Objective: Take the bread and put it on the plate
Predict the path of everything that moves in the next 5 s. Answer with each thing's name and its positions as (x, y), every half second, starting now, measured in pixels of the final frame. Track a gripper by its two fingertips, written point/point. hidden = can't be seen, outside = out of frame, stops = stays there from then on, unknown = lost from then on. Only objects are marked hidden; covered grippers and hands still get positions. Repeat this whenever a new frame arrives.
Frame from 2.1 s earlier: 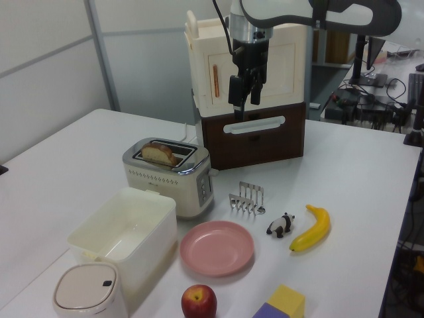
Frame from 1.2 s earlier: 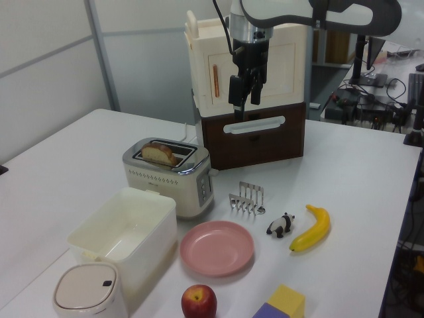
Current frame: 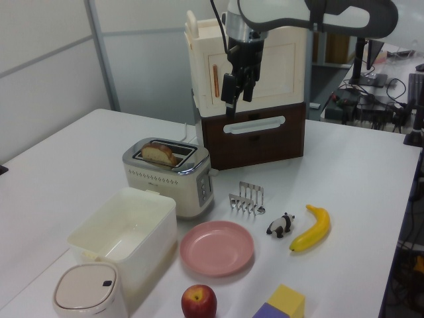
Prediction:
slice of bread: (160, 165) (160, 165) (160, 165) (160, 165) (160, 165) (160, 165) (160, 165) (160, 165) (160, 164) (157, 150) (157, 123)
gripper: (246, 102)/(230, 116) (220, 117)/(204, 132) (203, 123)/(189, 141) (192, 133)/(179, 152) (185, 135)/(173, 155) (179, 139)/(167, 159) (175, 144)/(164, 165) (171, 146)/(162, 162) (167, 154)/(165, 156) (164, 140)/(162, 142) (162, 109)/(160, 111)

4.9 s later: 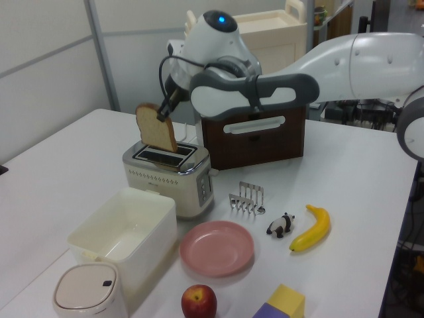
slice of bread: (156, 128) (163, 108) (189, 120) (203, 164) (214, 186) (218, 193) (214, 200) (216, 204) (210, 242) (215, 252) (215, 252)
gripper: (162, 117)/(161, 119) (168, 96)/(166, 98) (191, 105)/(190, 107) (203, 149)/(202, 152) (211, 170)/(210, 173) (214, 177)/(213, 180) (209, 185)/(209, 188) (210, 189)/(210, 192) (211, 180)/(209, 198) (211, 178)/(209, 198) (209, 152)/(200, 179)

